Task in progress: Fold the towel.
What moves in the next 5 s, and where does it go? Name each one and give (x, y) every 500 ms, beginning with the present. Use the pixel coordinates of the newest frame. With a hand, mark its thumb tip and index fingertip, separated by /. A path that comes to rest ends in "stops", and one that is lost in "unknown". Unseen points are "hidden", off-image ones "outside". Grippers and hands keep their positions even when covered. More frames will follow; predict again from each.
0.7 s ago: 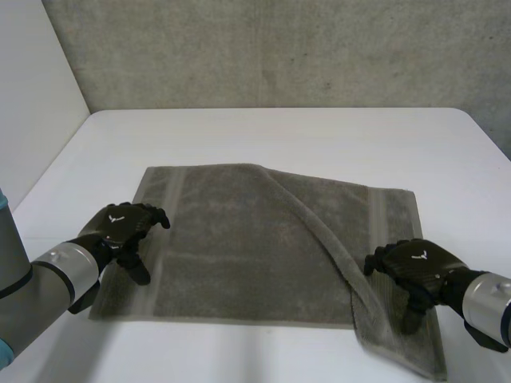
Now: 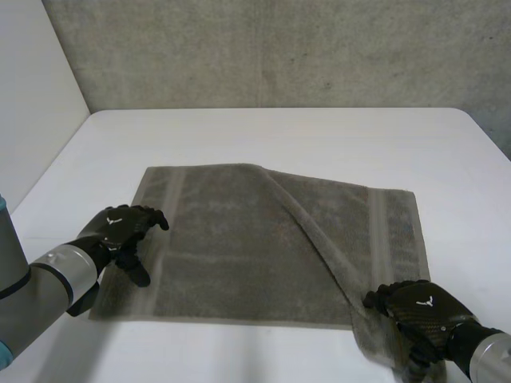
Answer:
grey towel: (271, 254) (271, 248) (270, 243) (270, 242) (269, 243) (271, 243) (285, 221) (300, 207) (301, 201) (291, 65) (291, 130)
left hand: (145, 283)/(166, 228) (142, 284)/(163, 227) (139, 285)/(160, 226) (123, 309)/(149, 247) (120, 331)/(150, 271) (127, 315)/(152, 271) (124, 257)/(138, 226) (124, 204)/(130, 182) (141, 163)/(150, 151) (121, 22)/(137, 15) (126, 102)/(138, 92)
right hand: (413, 381)/(367, 304) (438, 342)/(402, 283) (463, 303)/(437, 263) (467, 291)/(445, 257) (462, 297)/(438, 261) (462, 297)/(438, 261) (486, 247)/(466, 217) (500, 199)/(482, 176) (463, 209)/(435, 188) outside outside

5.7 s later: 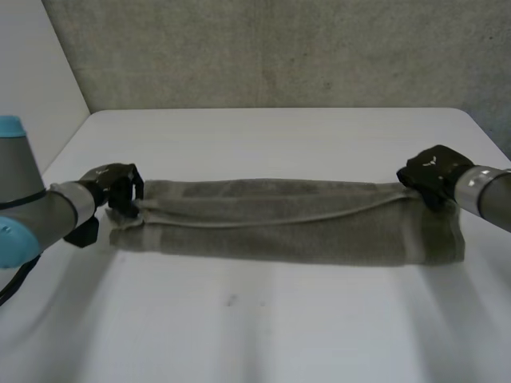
grey towel: (291, 222) (291, 218) (291, 214) (291, 214) (288, 210) (286, 209) (337, 216) (295, 219) (280, 219) (274, 218) (250, 219)
left hand: (133, 214)/(140, 199) (139, 191)/(143, 154) (145, 169)/(147, 109) (144, 223)/(159, 185) (145, 225)/(165, 183) (144, 213)/(164, 158) (139, 221)/(161, 161) (138, 220)/(159, 156) (156, 216)/(177, 150) (170, 218)/(193, 150) (160, 203)/(175, 133)
right hand: (434, 207)/(407, 185) (430, 182)/(406, 144) (427, 157)/(406, 103) (424, 228)/(392, 175) (427, 264)/(392, 210) (434, 254)/(410, 221) (496, 216)/(487, 191) (287, 220)/(268, 195) (327, 230)/(295, 190) (349, 221)/(329, 190) (260, 221)/(226, 182)

